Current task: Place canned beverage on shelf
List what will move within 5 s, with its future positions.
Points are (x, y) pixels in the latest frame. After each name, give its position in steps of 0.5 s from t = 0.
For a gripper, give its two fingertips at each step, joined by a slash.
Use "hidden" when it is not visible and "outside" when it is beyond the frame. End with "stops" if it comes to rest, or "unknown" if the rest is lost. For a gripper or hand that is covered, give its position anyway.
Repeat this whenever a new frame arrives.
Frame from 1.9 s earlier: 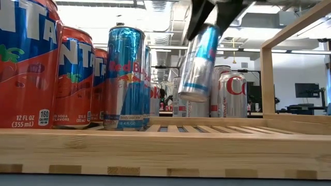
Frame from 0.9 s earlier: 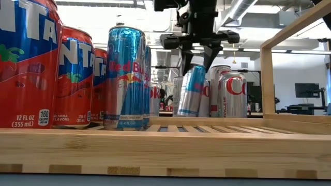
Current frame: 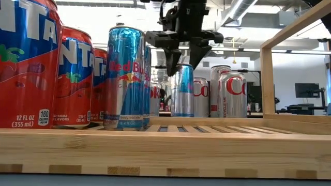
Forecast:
robot's right gripper: (173, 73)/(190, 70) (171, 59)/(184, 55) (188, 29)/(180, 30) (189, 50)/(176, 51) (190, 60)/(176, 60) (179, 61)/(167, 60) (197, 21)/(190, 23) (248, 21)/(250, 24) (205, 0)/(206, 10) (180, 35)/(181, 38) (182, 51)/(178, 52)

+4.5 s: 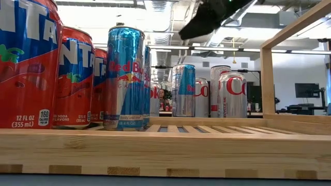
blue and silver Red Bull can: (184, 91) (184, 91) (184, 91) (184, 91) (184, 91) (184, 91) (181, 82) (190, 63) (205, 38) (198, 25) (186, 37)
robot's right gripper: (180, 35)/(181, 38) (182, 51)/(178, 52) (192, 73)/(178, 66) (193, 73)/(176, 68) (192, 74)/(175, 69) (193, 78)/(178, 73) (190, 71)/(181, 68) (199, 48)/(200, 47) (210, 21)/(216, 28) outside/(235, 12) (214, 8)/(220, 22)

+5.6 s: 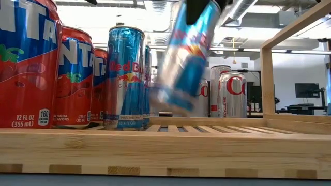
blue and silver Red Bull can: (186, 57) (186, 66) (182, 67) (177, 66) (173, 65) (172, 64) (171, 64) (169, 63) stops
robot's right gripper: (201, 28)/(206, 37) (202, 38)/(206, 47) (187, 30)/(193, 49) (169, 31)/(179, 49) (167, 24)/(177, 44) (163, 21)/(173, 41) (161, 21)/(170, 39) (157, 10)/(166, 30) outside (217, 8)/(222, 15) (227, 65)/(229, 63)

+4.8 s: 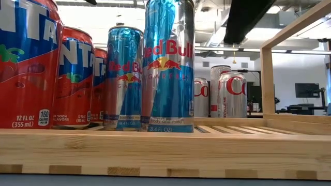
blue and silver Red Bull can: (168, 63) (168, 63) (161, 64) (146, 62) (138, 61) (135, 61) (130, 61) (130, 61) (128, 61) (122, 61) (123, 61)
robot's right gripper: (227, 46)/(231, 46) (211, 72)/(214, 71) (187, 73)/(191, 72) (175, 81)/(179, 81) (173, 83)/(177, 82) (175, 79)/(178, 79) (159, 76)/(160, 76) (181, 83)/(181, 83) (160, 73)/(160, 73) (152, 82)/(152, 82) (176, 93)/(176, 93)

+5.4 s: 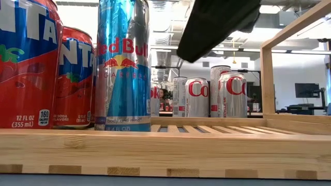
blue and silver Red Bull can: (123, 61) (122, 60) (123, 62) (124, 63) (124, 63) (124, 63) (124, 63) (124, 63) (124, 63) (119, 62) (107, 59)
robot's left gripper: outside outside outside outside outside outside outside (148, 13)/outside (149, 23)/(110, 11) (144, 24)/(112, 15) (137, 18)/(105, 2)
robot's right gripper: (181, 62)/(181, 62) (150, 88)/(151, 89) (148, 89)/(148, 89) (191, 56)/(191, 56) (228, 20)/(229, 22) (228, 21)/(230, 26) (235, 17)/(236, 23) stops

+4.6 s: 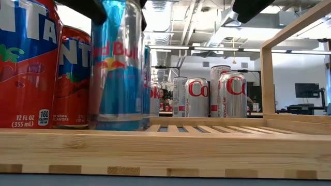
blue and silver Red Bull can: (117, 62) (105, 58) (102, 55) (107, 54) (109, 55) (107, 59) (102, 60) (102, 59) (105, 60) stops
robot's left gripper: (141, 22)/(109, 13) (135, 22)/(103, 7) (137, 19)/outside (137, 15)/outside (136, 17)/(107, 0) (132, 28)/(105, 14) (137, 21)/outside (143, 16)/outside (139, 12)/outside outside outside
robot's right gripper: (237, 16)/(238, 22) (236, 16)/(237, 22) (236, 16)/(237, 22) (236, 15)/(237, 22) (236, 15)/(237, 21) (237, 15)/(238, 21) (238, 14)/(239, 21) (238, 13)/(239, 20) (239, 10)/(240, 18) (221, 11)/(223, 17) (187, 32)/(189, 32)

